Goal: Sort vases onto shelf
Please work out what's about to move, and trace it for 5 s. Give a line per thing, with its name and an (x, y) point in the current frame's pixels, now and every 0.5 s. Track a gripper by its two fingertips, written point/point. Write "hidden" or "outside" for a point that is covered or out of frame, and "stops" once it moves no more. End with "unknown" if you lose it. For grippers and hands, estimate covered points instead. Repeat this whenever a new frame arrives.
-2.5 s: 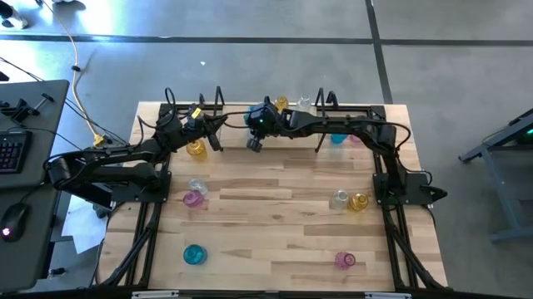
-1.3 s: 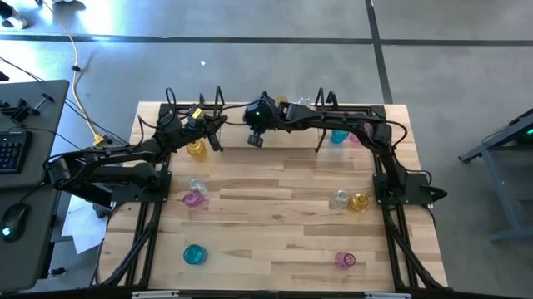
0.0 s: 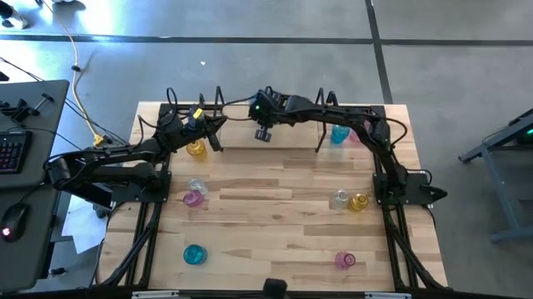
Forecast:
robot's right gripper: (262, 116)/(262, 115) (272, 106)/(272, 106) (271, 104)/(271, 104) (269, 101)/(269, 101) (272, 104)/(272, 103) (270, 104)/(270, 104) (270, 99)/(270, 99) (253, 116)/(253, 116) (260, 113)/(260, 113) (263, 112)/(263, 112) (267, 109)/(267, 109)

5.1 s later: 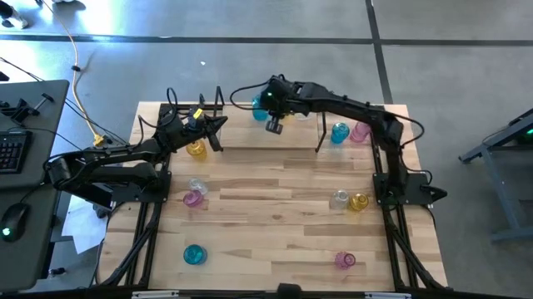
pink glass vase: (359, 132) (359, 132) (359, 132) (359, 132) (359, 132) (359, 132) (359, 132) (356, 121) (324, 114) (277, 132) (254, 156)
robot's right gripper: (271, 109)/(271, 109) (302, 109)/(302, 109) (355, 113)/(357, 112) (366, 117)/(379, 116) (361, 121)/(373, 121) (363, 122)/(370, 122) (358, 123)/(363, 122) (359, 106)/(365, 105) (335, 98)/(340, 94) (265, 131)/(267, 125) (247, 155)/(248, 150)

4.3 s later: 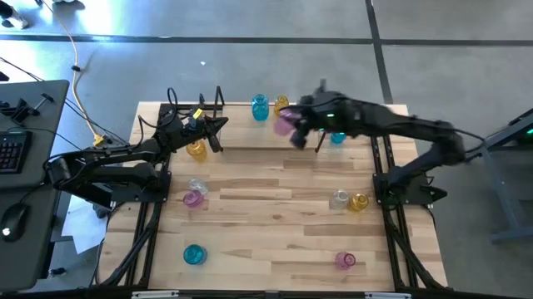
pink glass vase: (286, 123) (263, 147) (249, 162) stops
robot's left gripper: (228, 118)/(228, 118) (228, 118)/(228, 118) (228, 118)/(228, 118) (228, 118)/(228, 118) (228, 119)/(228, 119) (231, 123)/(231, 123) (237, 131)/(237, 131) (235, 139)/(236, 141) (245, 150)/(246, 158) stops
robot's right gripper: (285, 117)/(288, 112) (249, 148)/(251, 143) (243, 158)/(245, 154) (242, 160)/(243, 155) (240, 160)/(241, 153) (238, 154)/(238, 151) (262, 140)/(262, 140) (299, 114)/(299, 114) (304, 112)/(304, 112) stops

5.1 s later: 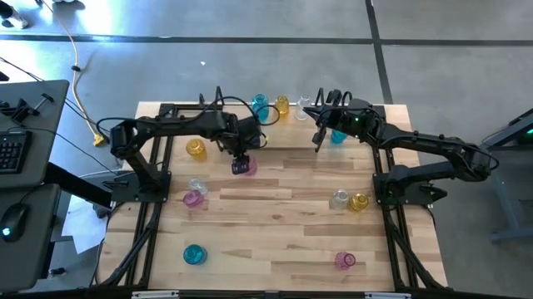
pink glass vase: (248, 164) (248, 164) (247, 162) (243, 134) (240, 117) (240, 112) stops
robot's left gripper: (245, 151)/(246, 162) (248, 153)/(249, 162) (246, 152)/(247, 158) (238, 121)/(240, 127) (236, 105)/(239, 110) (236, 99)/(240, 104) (236, 98)/(240, 102) (236, 97)/(240, 103) (236, 96)/(240, 102) (238, 93)/(242, 100) (238, 88)/(242, 95)

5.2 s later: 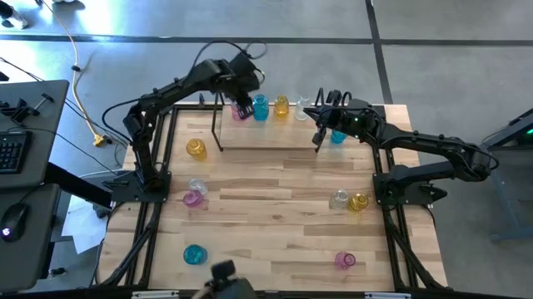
robot's left gripper: (247, 97)/(250, 104) (262, 121)/(262, 121) (264, 119)/(264, 119) (263, 114)/(263, 114) (264, 112)/(264, 112) (262, 115)/(262, 115) (260, 113)/(260, 113) (267, 119)/(267, 119) (273, 142)/(273, 142) (253, 148)/(253, 148) (233, 150)/(233, 150)
robot's right gripper: (304, 110)/(304, 110) (304, 110)/(304, 110) (304, 110)/(304, 110) (304, 110)/(304, 110) (304, 110)/(304, 110) (304, 110)/(304, 110) (304, 110)/(304, 110) (304, 111)/(304, 111) (304, 111)/(304, 111) (300, 116)/(301, 116) (294, 135)/(294, 134)

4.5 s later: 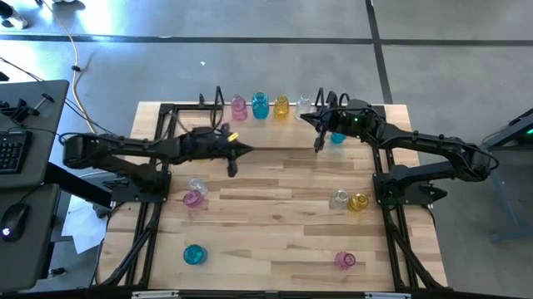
clear glass vase: (339, 199) (339, 199) (339, 199) (339, 199) (339, 199) hidden hidden hidden hidden hidden (301, 167)
robot's left gripper: (253, 148)/(253, 148) (233, 150)/(233, 150) (221, 152)/(221, 152) (218, 155)/(218, 155) stops
robot's right gripper: (300, 116)/(301, 116) (294, 135)/(294, 134) (296, 151)/(296, 151) (313, 166)/(313, 166) (324, 180)/(324, 179) (337, 186)/(339, 181) (342, 193)/(345, 188) (342, 196)/(345, 192) (336, 197)/(338, 195) (318, 196)/(318, 196) (301, 160)/(302, 159)

